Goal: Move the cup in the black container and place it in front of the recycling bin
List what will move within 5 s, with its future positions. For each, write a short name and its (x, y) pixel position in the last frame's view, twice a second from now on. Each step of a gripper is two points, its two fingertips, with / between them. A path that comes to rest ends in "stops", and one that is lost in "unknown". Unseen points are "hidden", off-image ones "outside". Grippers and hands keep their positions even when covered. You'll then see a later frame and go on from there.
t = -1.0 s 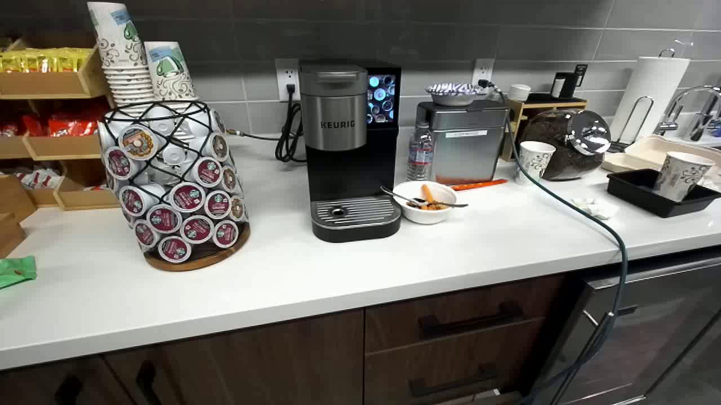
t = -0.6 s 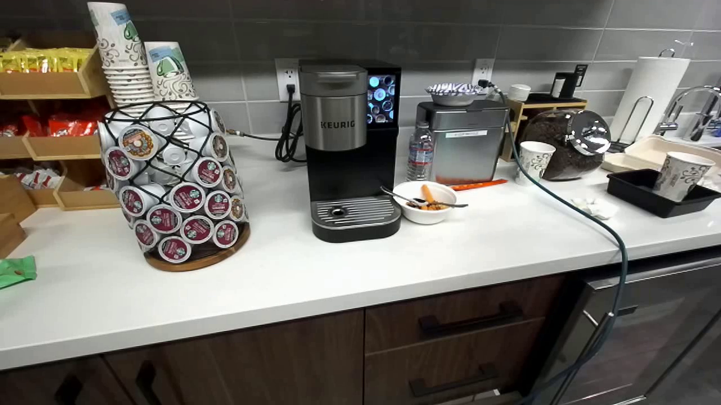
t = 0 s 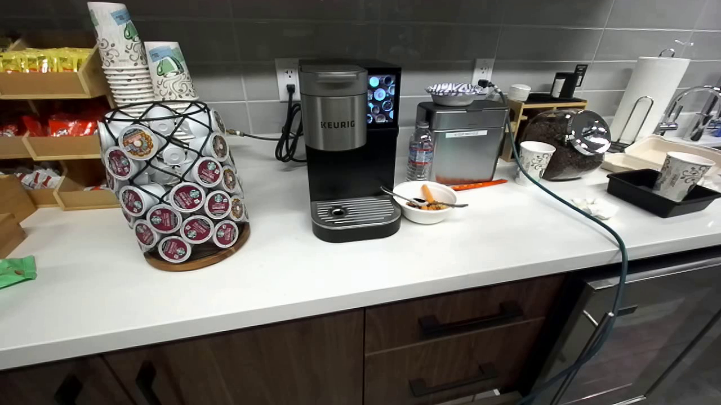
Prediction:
gripper: outside outside outside outside/(718, 134) (680, 133)/(645, 134) (675, 143)/(631, 144) (711, 133)/(659, 136) outside/(679, 142) (716, 145)/(669, 154) (684, 163)/(665, 165) (675, 157)/(673, 157)

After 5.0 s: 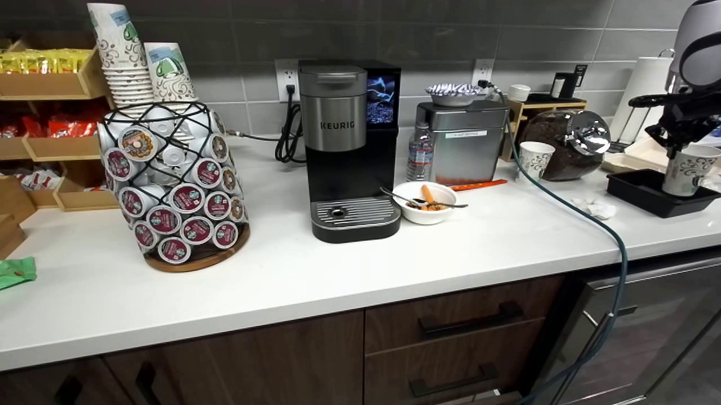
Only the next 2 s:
patterned paper cup: (689, 171) (667, 132) (639, 114) (572, 127) (516, 155)
gripper: (675, 157)/(673, 157) (655, 115)/(653, 115) (631, 97)/(629, 97) (571, 111)/(570, 111) (506, 145)/(505, 146)

